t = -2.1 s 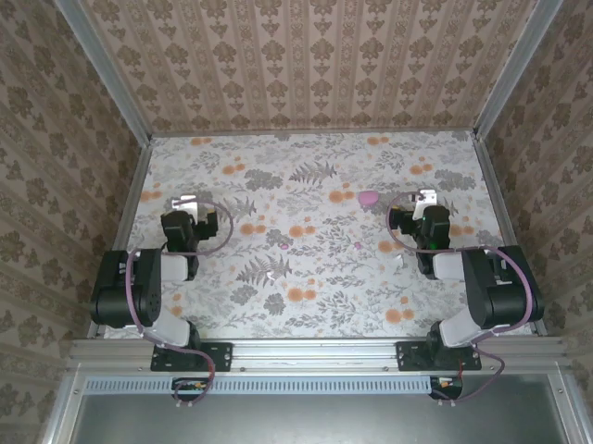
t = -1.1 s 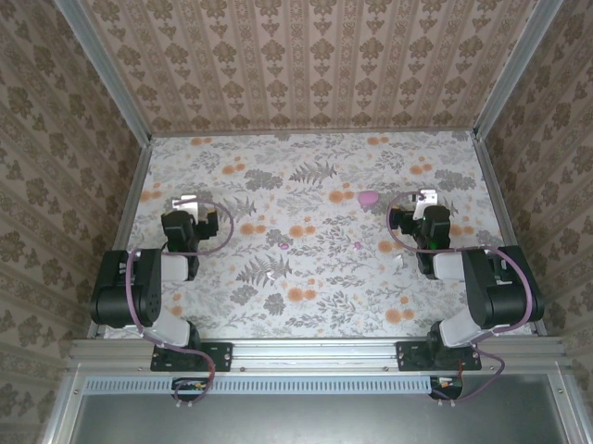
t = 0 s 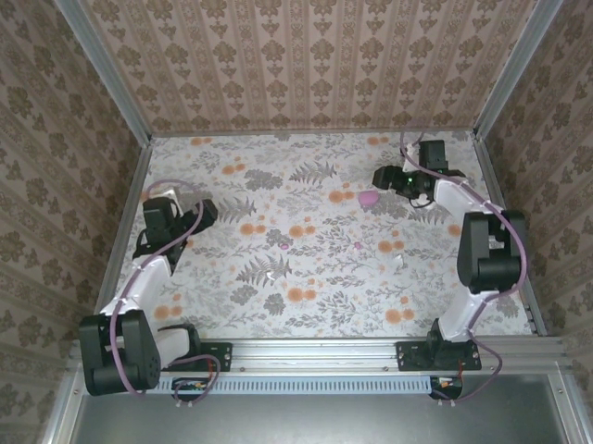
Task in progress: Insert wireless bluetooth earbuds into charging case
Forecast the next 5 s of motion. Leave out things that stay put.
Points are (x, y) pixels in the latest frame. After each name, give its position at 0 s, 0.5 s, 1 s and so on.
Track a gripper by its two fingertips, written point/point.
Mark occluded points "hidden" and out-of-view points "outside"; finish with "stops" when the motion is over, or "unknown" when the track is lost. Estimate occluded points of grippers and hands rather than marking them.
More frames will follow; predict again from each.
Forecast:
pink earbud charging case: (368, 198) (368, 198) (367, 199) (365, 204) (364, 205) (365, 205) (365, 205) (365, 205) hidden (323, 195) (321, 195)
robot's left gripper: (182, 219)/(208, 204) (206, 221)/(232, 211) (216, 215)/(243, 207) (218, 218)/(246, 210) (217, 218)/(244, 210) (214, 216)/(242, 208) (214, 217)/(241, 209) (214, 217)/(241, 209) (230, 203)/(252, 194) (283, 187)/(301, 185) (303, 190)/(318, 190)
robot's right gripper: (375, 178)/(392, 183) (367, 176)/(382, 183) (359, 181)/(372, 187) (357, 199)/(369, 205) (353, 207)/(373, 204) (354, 206)/(373, 200) (355, 208)/(371, 202) (357, 207)/(369, 203) (341, 207)/(351, 202) (318, 204)/(326, 193) (312, 206)/(319, 194)

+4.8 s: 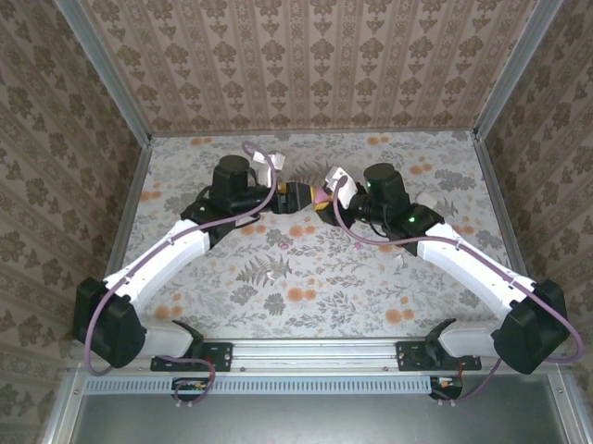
pink earbud charging case: (321, 195) (321, 195) (316, 187) (310, 174) (309, 169) (308, 164) stops
robot's left gripper: (299, 191)/(315, 190) (309, 190)/(321, 190) (315, 191)/(320, 190) (299, 165)/(302, 162) (302, 164)/(304, 159) stops
robot's right gripper: (314, 204)/(321, 192) (312, 205)/(318, 193) (312, 204)/(321, 190) (335, 196)/(350, 177) (317, 187)/(329, 164) (307, 175)/(315, 157) stops

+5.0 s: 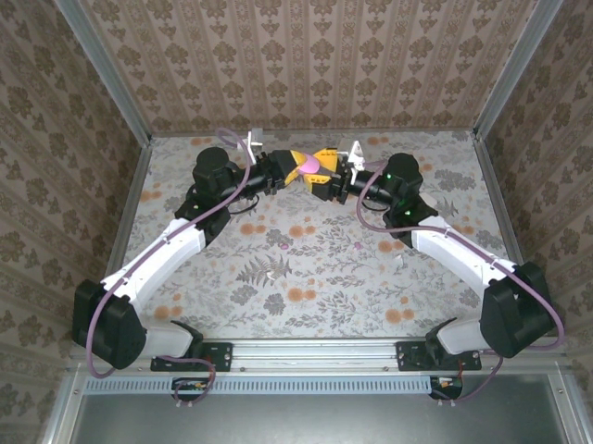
pink earbud charging case: (309, 164) (308, 164) (313, 158) (306, 172) (301, 182) stops
robot's left gripper: (303, 161)/(304, 156) (303, 161)/(303, 156) (268, 162)/(280, 158) (279, 181)/(289, 200) (295, 182)/(300, 202) (296, 181)/(299, 195) stops
robot's right gripper: (305, 174)/(313, 156) (307, 172)/(313, 159) (316, 166)/(320, 157) (313, 178)/(314, 168) (308, 187)/(307, 177) stops

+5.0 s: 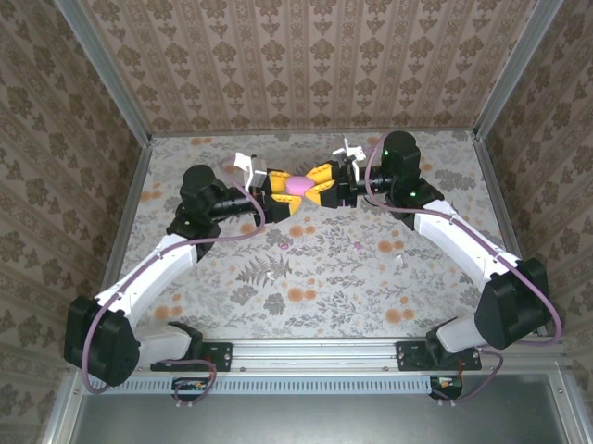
pink earbud charging case: (299, 186) (299, 186) (300, 186) (298, 185) (299, 185) (300, 186) (300, 186) (300, 184) (291, 181) (282, 180) (284, 181)
robot's left gripper: (298, 181)/(302, 197) (299, 181)/(303, 196) (301, 183)/(303, 194) (300, 181)/(303, 191) (298, 183)/(303, 193) (299, 183)/(303, 194) (298, 183)/(302, 194) (301, 188)/(305, 198) (291, 186)/(297, 194) (281, 183)/(288, 192) (282, 185)/(289, 193)
robot's right gripper: (306, 192)/(305, 181) (306, 192)/(305, 180) (306, 192)/(305, 181) (307, 192)/(308, 172) (305, 202)/(309, 184) (304, 197)/(309, 181) (306, 186)/(314, 173) (309, 173)/(319, 161) (336, 158)/(347, 152) (352, 213)/(359, 214) (355, 242)/(362, 243)

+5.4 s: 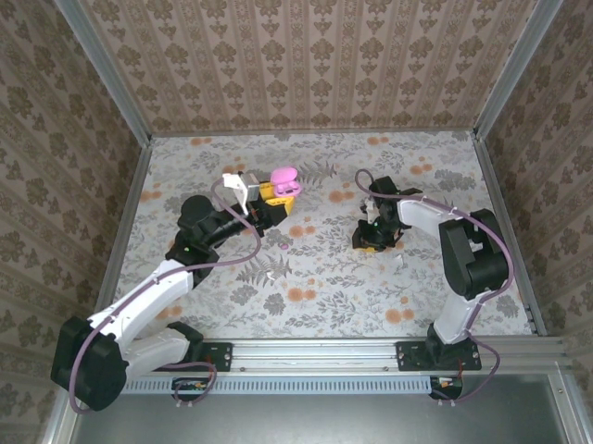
pink earbud charging case: (285, 182) (285, 181) (286, 182) (286, 183) (286, 184) (286, 184) (290, 186) (301, 192) stops
robot's left gripper: (285, 186)/(292, 194) (285, 186)/(292, 194) (286, 186)/(292, 195) (286, 188)/(292, 196) (286, 188)/(292, 196) (285, 188)/(292, 196) (290, 190)/(297, 197) (299, 197)/(306, 204) stops
robot's right gripper: (354, 247)/(362, 248) (353, 245)/(361, 246) (353, 244)/(360, 245) (351, 244)/(358, 245) (349, 244)/(356, 244) (349, 242)/(354, 242) (342, 223)/(348, 222) (330, 198)/(336, 197) (319, 192)/(325, 191) (315, 192)/(321, 191) (313, 193)/(319, 192)

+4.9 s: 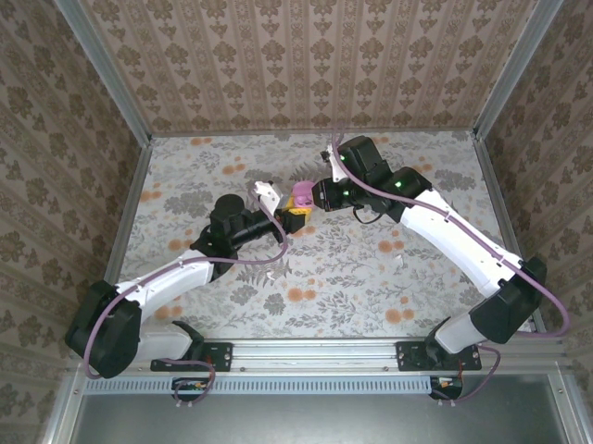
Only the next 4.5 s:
pink earbud charging case: (305, 195) (305, 195) (305, 195) (305, 195) (305, 195) (304, 194) (296, 191) (281, 189) (270, 192) (266, 193)
pink earbud: hidden hidden hidden hidden hidden hidden (302, 195) (288, 192) (277, 194) (273, 195)
robot's left gripper: (303, 198)/(310, 206) (303, 198)/(310, 206) (303, 198)/(310, 207) (303, 198)/(311, 206) (303, 198)/(311, 206) (303, 197)/(310, 205) (297, 193)/(304, 202) (273, 191)/(282, 201) (262, 193)/(271, 204) (263, 194)/(272, 205)
robot's right gripper: (313, 193)/(319, 192) (311, 192)/(317, 191) (311, 193)/(317, 191) (309, 194)/(316, 192) (307, 196)/(316, 193) (311, 193)/(320, 191) (328, 183)/(335, 182) (315, 209)/(323, 210) (279, 226)/(288, 226) (275, 243)/(287, 241)

